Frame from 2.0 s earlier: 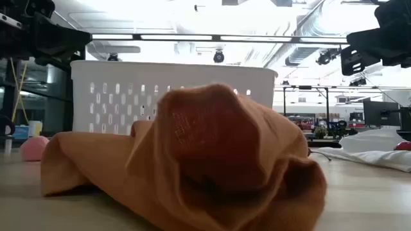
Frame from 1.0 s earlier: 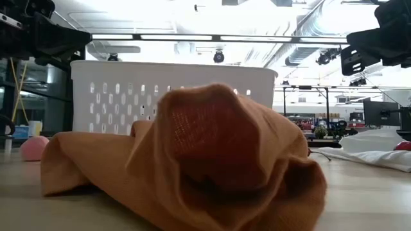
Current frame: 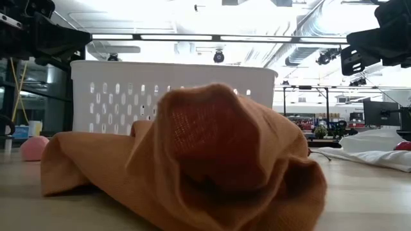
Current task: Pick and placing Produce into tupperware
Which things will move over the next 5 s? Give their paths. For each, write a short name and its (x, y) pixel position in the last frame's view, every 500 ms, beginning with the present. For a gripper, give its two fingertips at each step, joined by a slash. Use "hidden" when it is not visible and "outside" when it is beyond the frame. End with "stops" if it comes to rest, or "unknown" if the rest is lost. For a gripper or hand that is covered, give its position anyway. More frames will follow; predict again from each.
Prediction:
robot's left gripper: (91, 38)/(91, 38) (90, 34)/(90, 34) (90, 34)/(90, 34) (92, 36)/(92, 36) (98, 38)/(98, 38) outside outside outside outside outside (137, 25)/(137, 25)
robot's right gripper: (348, 41)/(348, 41) (348, 41)/(348, 41) (347, 40)/(347, 40) (344, 10)/(344, 10) (324, 15)/(323, 15) outside outside (250, 5)/(250, 5) (249, 17)/(249, 17) (252, 30)/(252, 30) (256, 49)/(256, 49)

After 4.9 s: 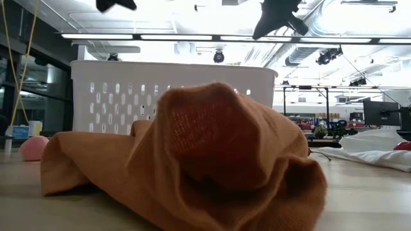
robot's left gripper: (136, 12)/(136, 12) (131, 55)/(131, 55) (137, 52)/(137, 52) (138, 50)/(138, 50) (136, 52)/(136, 52) stops
robot's right gripper: (254, 41)/(254, 41) (261, 90)/(265, 91) (267, 112)/(276, 112) (266, 126)/(277, 126) (264, 141)/(275, 141) (261, 141)/(273, 141) (261, 141)/(273, 142) (262, 142)/(274, 142) (262, 145)/(274, 146) stops

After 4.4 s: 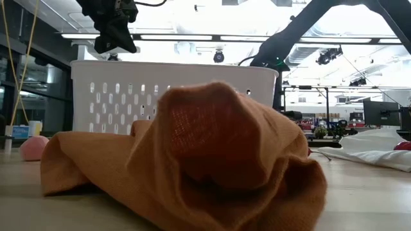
small pink peach: hidden hidden hidden hidden hidden hidden hidden hidden (251, 58) (248, 27) (245, 3)
robot's right gripper: (262, 145)/(274, 146) (263, 146)/(275, 146) (264, 146)/(276, 146) (266, 146)/(278, 146) (267, 146)/(277, 146) (267, 146)/(276, 146) (266, 135)/(275, 136) (259, 103)/(268, 107) (245, 55)/(252, 62) (244, 28)/(248, 37) outside

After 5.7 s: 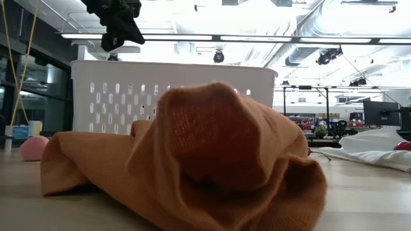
small pink peach: hidden hidden hidden hidden hidden hidden hidden (186, 23) (193, 64) hidden hidden
robot's left gripper: (143, 42)/(143, 42) (142, 38)/(142, 38) (139, 34)/(139, 34) (134, 33)/(134, 33) (130, 35)/(130, 35) (125, 24)/(125, 24) outside outside outside outside outside
robot's right gripper: outside outside outside outside outside outside outside (179, 20)/(189, 33) (185, 64)/(196, 73) (179, 90)/(191, 98) (175, 107)/(188, 112)

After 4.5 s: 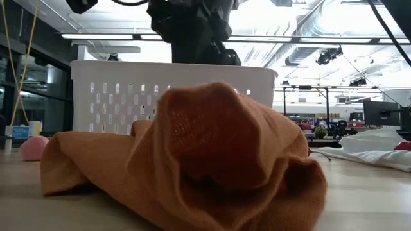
robot's right gripper: (179, 90)/(191, 98) (175, 107)/(188, 112) (174, 126)/(188, 130) (171, 125)/(190, 131) (164, 93)/(183, 102) (190, 65)/(203, 70) (208, 39)/(219, 46) outside outside outside (255, 16)/(264, 28)

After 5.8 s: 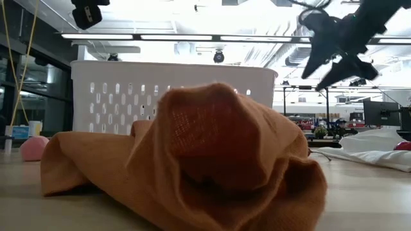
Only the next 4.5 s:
robot's left gripper: (108, 4)/(108, 4) (121, 21)/(121, 21) (131, 25)/(131, 25) (134, 18)/(134, 18) (127, 42)/(127, 42) (127, 48)/(127, 48) (124, 49)/(124, 49) stops
robot's right gripper: (302, 80)/(315, 91) (307, 96)/(321, 105) (304, 101)/(318, 109) (299, 111)/(312, 115) (293, 118)/(306, 119) (292, 130)/(305, 130) (292, 134)/(306, 134) (291, 139)/(305, 141) (293, 149)/(308, 150) (294, 150)/(304, 150)

